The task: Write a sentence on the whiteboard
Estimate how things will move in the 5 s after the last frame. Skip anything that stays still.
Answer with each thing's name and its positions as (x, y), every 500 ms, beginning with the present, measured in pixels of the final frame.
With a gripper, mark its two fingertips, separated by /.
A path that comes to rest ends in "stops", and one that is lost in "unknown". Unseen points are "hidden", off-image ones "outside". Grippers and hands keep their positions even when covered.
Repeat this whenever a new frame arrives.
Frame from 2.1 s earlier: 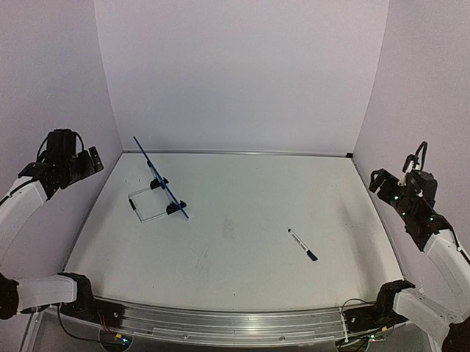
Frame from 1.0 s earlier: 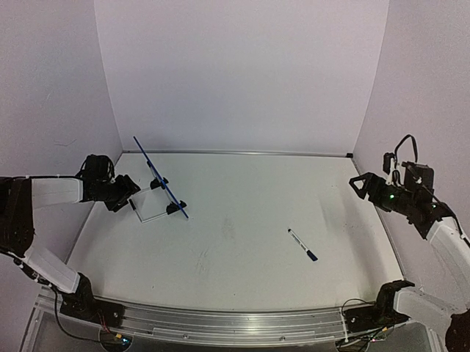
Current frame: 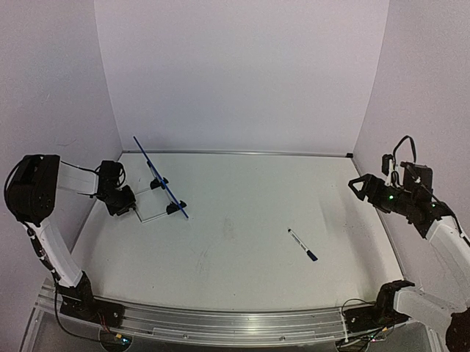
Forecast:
blue-framed whiteboard on stand: (160, 180) (160, 180) (162, 182) (172, 189) (185, 200) (192, 207) (194, 209) (194, 209) (193, 208) (210, 203) (225, 200)
left gripper: (135, 208)/(133, 201) (136, 207)/(134, 202) (137, 206)/(136, 202) (147, 207)/(147, 203) (162, 207)/(164, 203) (171, 206)/(173, 203) (156, 187)/(161, 183) (137, 168)/(143, 165) (132, 171)/(136, 168) (131, 174)/(134, 170) (131, 175)/(134, 171)
right gripper: (361, 199)/(349, 183) (361, 201)/(348, 183) (359, 202)/(345, 186) (341, 210)/(325, 195) (300, 230)/(280, 217) (251, 255)/(231, 241) (226, 263)/(207, 251) (215, 266)/(198, 253) (211, 270)/(195, 252) (210, 268)/(202, 251) (211, 263)/(199, 251)

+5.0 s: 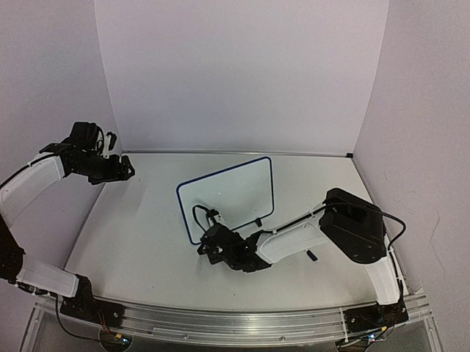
white marker pen: (300, 243) (300, 243) (300, 243) (300, 243) (300, 243) (297, 238) (281, 210) (253, 182) (249, 166) (248, 166) (243, 173)
blue marker cap: (312, 255) (312, 255) (312, 255) (312, 255) (310, 256) (303, 253) (284, 231) (248, 209) (241, 193) (239, 192) (231, 198)
left gripper: (131, 175)/(134, 172) (133, 171)/(135, 168) (134, 168)/(135, 166) (135, 168)/(136, 166) (139, 169)/(140, 167) (147, 171)/(149, 168) (175, 176)/(176, 172) (228, 198)/(228, 192) (242, 197)/(241, 191) (244, 199)/(244, 195) (234, 205)/(234, 202)
right gripper: (211, 263)/(198, 251) (225, 259)/(218, 242) (264, 246)/(258, 227) (296, 241)/(293, 223) (295, 243)/(291, 228) (293, 237)/(291, 228) (279, 208)/(278, 203) (251, 178)/(252, 174) (248, 162)/(249, 158) (246, 163)/(248, 159) (257, 166)/(258, 161)

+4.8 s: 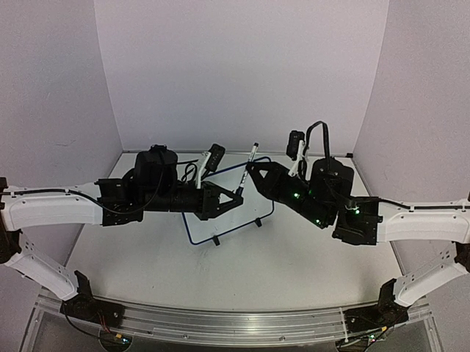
white marker pen: (248, 169) (232, 182) (238, 208) (240, 221) (241, 227) (241, 231) (240, 234) (240, 237) (242, 234) (249, 228) (275, 210)
blue marker cap: (238, 195) (215, 203) (214, 224) (216, 234) (217, 239) (217, 243) (217, 246) (217, 250) (220, 248) (223, 243) (213, 245)
left gripper: (242, 202)/(242, 199) (217, 212)/(217, 208) (214, 232)/(215, 229) (215, 243)/(218, 239) (215, 248)/(218, 245) (215, 251)/(218, 248) (215, 255)/(218, 252) (215, 259)/(218, 255) (217, 257)/(220, 253) (220, 252)/(223, 249) (211, 254)/(214, 251)
right gripper: (247, 168)/(248, 164) (280, 161)/(281, 157) (257, 194)/(255, 188) (247, 211)/(245, 207) (239, 223)/(236, 220) (236, 230)/(233, 226) (235, 234)/(233, 231) (235, 239)/(232, 235) (237, 238)/(235, 234) (244, 233)/(242, 229) (273, 212)/(271, 209)

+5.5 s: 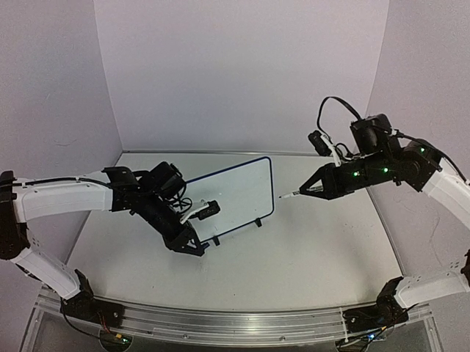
white marker pen: (301, 192) (309, 192) (310, 196) (311, 197) (309, 193) (289, 195) (257, 206) (245, 203) (232, 201) (222, 199) (215, 196)
blue marker cap: (203, 247) (203, 257) (203, 270) stops
left gripper: (201, 256)/(204, 252) (201, 265)/(204, 262) (201, 274)/(207, 269) (198, 276)/(209, 273) (190, 241)/(196, 236) (179, 200)/(181, 195) (181, 192)/(184, 188) (181, 193)/(183, 189) stops
right gripper: (300, 193)/(300, 189) (306, 193)/(305, 190) (307, 197)/(306, 193) (307, 198)/(307, 194) (306, 193)/(306, 190) (287, 195)/(287, 192) (257, 206)/(257, 203) (244, 204)/(244, 200) (231, 202)/(231, 198) (220, 199)/(220, 196) (212, 197)/(212, 193)

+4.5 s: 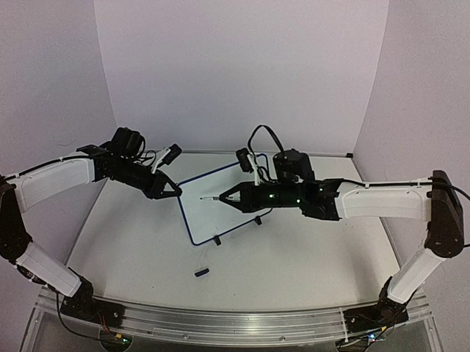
white marker pen: (222, 199) (214, 196) (208, 193) (206, 192) (208, 201) (210, 205) (209, 196) stops
right gripper: (220, 199)/(220, 196) (212, 196)/(212, 193) (205, 193)/(205, 190) (203, 193)/(203, 190) (205, 201)/(205, 198) (207, 205)/(207, 202) (206, 197)/(206, 194) stops

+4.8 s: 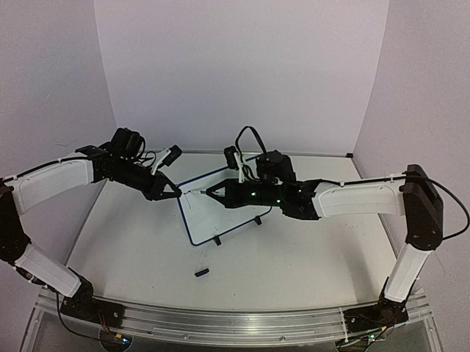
white marker pen: (209, 193) (209, 197) (208, 201) (209, 198) (209, 194) (210, 197) (210, 200) (211, 202) (211, 204) (215, 207) (216, 202)
right gripper: (206, 194)/(206, 191) (206, 198)/(206, 195) (205, 202)/(205, 199) (205, 199)/(205, 195) (206, 195)/(206, 192) (206, 198)/(206, 195) (207, 201)/(207, 198) (207, 203)/(207, 199) (208, 205)/(208, 201) (212, 207)/(212, 204) (212, 203)/(212, 199)

